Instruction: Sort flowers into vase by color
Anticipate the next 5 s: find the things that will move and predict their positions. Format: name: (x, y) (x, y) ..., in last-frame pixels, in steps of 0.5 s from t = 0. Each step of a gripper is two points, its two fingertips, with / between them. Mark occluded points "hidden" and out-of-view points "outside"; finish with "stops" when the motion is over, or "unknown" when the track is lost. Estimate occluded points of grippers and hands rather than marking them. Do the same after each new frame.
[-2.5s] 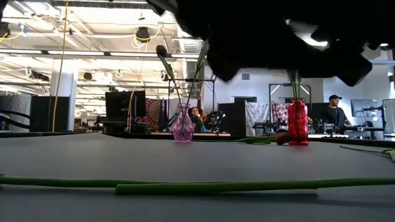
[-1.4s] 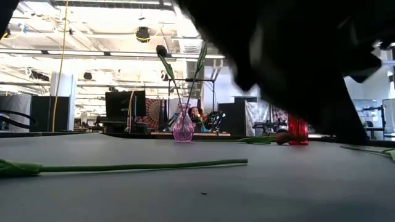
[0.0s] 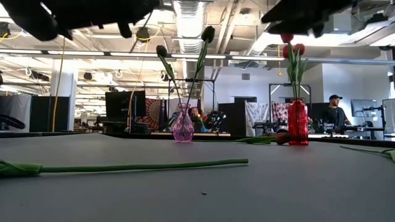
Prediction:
dark purple tulip: (143, 26) (160, 23) (176, 20) (190, 18) (194, 20) (210, 19) (214, 23) (206, 22) (183, 35) (185, 53) (186, 60)
robot's left gripper: (159, 3)/(159, 3) outside outside outside outside (213, 2)/(213, 2) (215, 16)/(215, 16) (213, 17)/(213, 17) (185, 29)/(185, 29) (187, 55)/(187, 55) (187, 62)/(187, 62)
robot's right gripper: (260, 21)/(268, 32) outside/(224, 9) outside/(199, 2) outside/(192, 9) (190, 7)/(190, 7) (205, 29)/(205, 30) (212, 43)/(212, 45) (215, 35)/(215, 48) (224, 36)/(226, 50) (225, 40)/(226, 53) (225, 40)/(226, 53)

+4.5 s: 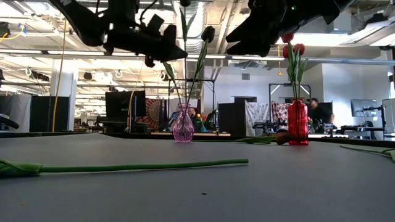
dark purple tulip: (185, 53) (186, 60) (186, 65) (192, 76) stops
red tulip: (384, 153) (384, 153) (384, 153) (384, 153) (384, 153) (384, 153) (384, 153) (384, 153) (361, 111) (272, 6) (207, 28)
robot's left gripper: (187, 55)/(187, 55) (187, 62)/(187, 62) (187, 66)/(187, 66) (182, 80)/(186, 79) (180, 75)/(183, 71) (176, 55)/(176, 49) (174, 53)/(172, 46) (171, 55)/(168, 48) (170, 58)/(169, 52) (175, 44)/(171, 35) outside
robot's right gripper: (225, 40)/(226, 53) (225, 40)/(226, 53) (225, 38)/(226, 52) (226, 38)/(227, 53) (272, 72)/(264, 83) (380, 100)/(336, 104) outside/(354, 132) outside/(372, 161) (371, 133)/(366, 132) outside outside

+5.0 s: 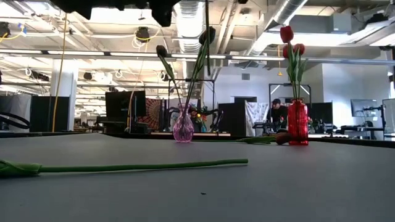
red tulip: (207, 28) (195, 34) (191, 42) hidden hidden hidden hidden hidden hidden hidden hidden
robot's right gripper: outside outside outside outside outside outside outside outside outside outside outside/(193, 26)

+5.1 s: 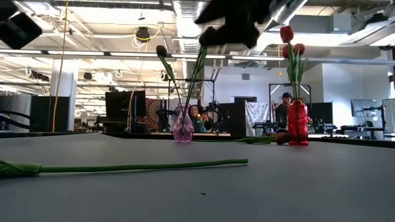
red tulip: (254, 140) (254, 140) (254, 140) (254, 140) (254, 140) (254, 140) (252, 139) (257, 125) (275, 113) (257, 93) (216, 64)
robot's left gripper: outside outside (0, 5)/outside (1, 6)/outside (1, 6)/outside (1, 6)/outside (1, 6)/outside outside outside (3, 9)/outside outside
robot's right gripper: (193, 26)/(200, 47) (210, 114)/(221, 112) (216, 130)/(228, 123) (221, 133)/(232, 128) (232, 140)/(240, 136) (241, 143)/(248, 140) (238, 141)/(238, 141) (252, 126)/(252, 126) (273, 117)/(274, 116) (270, 106)/(270, 105) (208, 69)/(208, 69)

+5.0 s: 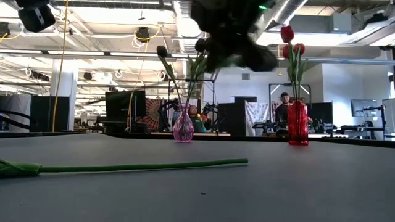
red tulip: (216, 64) (146, 7) (120, 10) (117, 6) (125, 3) (121, 9) (123, 9) (123, 8) (123, 8) (115, 9) (101, 14)
robot's left gripper: outside outside (86, 9)/outside (114, 23)/(113, 12) (113, 17)/(111, 6) (113, 18)/(112, 6) (118, 12)/(116, 0) (118, 14)/(118, 10) (117, 9)/(116, 6) (116, 10)/(115, 9) (115, 10)/(115, 10)
robot's right gripper: (208, 69)/(208, 69) outside (136, 7)/(135, 6) (134, 4)/(133, 3) (134, 2)/(133, 1) (137, 7)/(137, 6) (138, 8)/(138, 7) (138, 8)/(138, 7) (138, 8)/(137, 7) (138, 8)/(137, 6) (134, 7)/(133, 2)

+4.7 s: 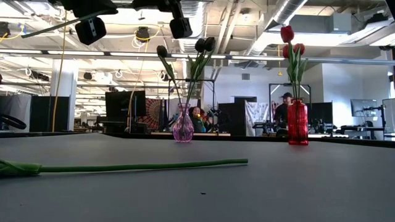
red tulip: (102, 12) (100, 15) (79, 24) hidden hidden hidden hidden hidden hidden hidden hidden
robot's left gripper: (115, 10)/(115, 10) (118, 12)/(118, 12) (113, 1)/(113, 1) outside outside outside outside outside outside outside outside
robot's right gripper: (136, 7)/(135, 5) (134, 10)/(132, 1) (130, 11)/outside (133, 22)/(139, 9) (132, 22)/(140, 14) (134, 26)/(142, 18) (139, 36)/(147, 27) (139, 37)/(146, 28) (139, 38)/(147, 29) (139, 37)/(146, 28) (136, 31)/(143, 22)

